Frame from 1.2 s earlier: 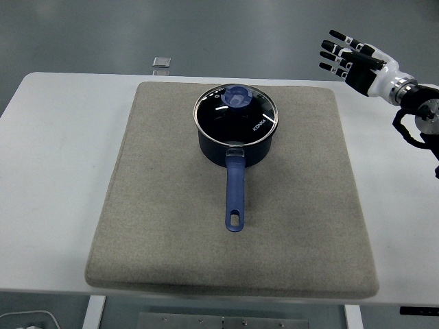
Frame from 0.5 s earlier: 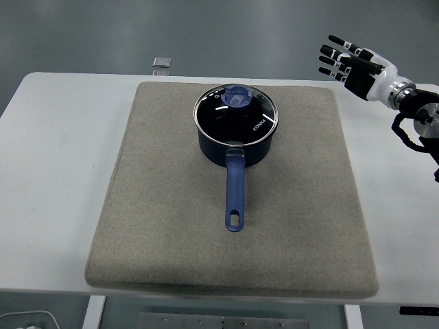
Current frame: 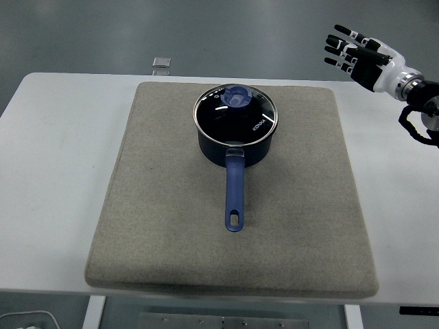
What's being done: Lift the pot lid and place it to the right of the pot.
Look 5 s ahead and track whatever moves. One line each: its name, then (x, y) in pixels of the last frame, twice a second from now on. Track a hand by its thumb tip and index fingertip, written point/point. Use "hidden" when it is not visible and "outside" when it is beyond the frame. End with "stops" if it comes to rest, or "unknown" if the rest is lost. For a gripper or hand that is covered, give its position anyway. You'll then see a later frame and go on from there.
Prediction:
glass pot lid with blue knob: (236, 114) (236, 114) (236, 114) (236, 114) (236, 114) (236, 114) (236, 114) (236, 114) (236, 113) (241, 104) (271, 89)
black and white robot hand: (346, 50)/(335, 27) (344, 53)/(336, 27) (312, 52)/(314, 20) (286, 84)/(277, 42) (268, 100)/(244, 59) (252, 108)/(220, 72) (247, 114)/(217, 82) (246, 114)/(219, 88) (245, 111)/(221, 91) (251, 100)/(227, 80) (282, 84)/(260, 64)

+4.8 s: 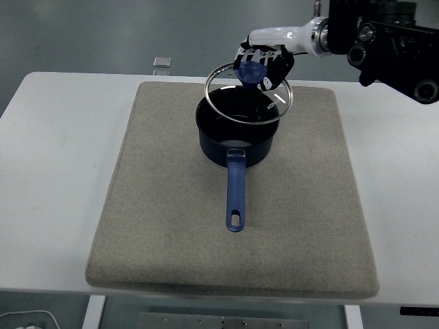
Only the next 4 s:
glass pot lid with blue knob: (248, 93) (302, 83) (330, 115) (322, 129) (318, 136) stops
black and white robot hand: (261, 88)/(235, 68) (310, 79)/(293, 59) (335, 112)/(322, 92) (328, 126)/(315, 107) (324, 132)/(309, 110) (311, 121)/(297, 90) (291, 101)/(283, 67) (302, 76)/(299, 43) (322, 58)/(313, 30)

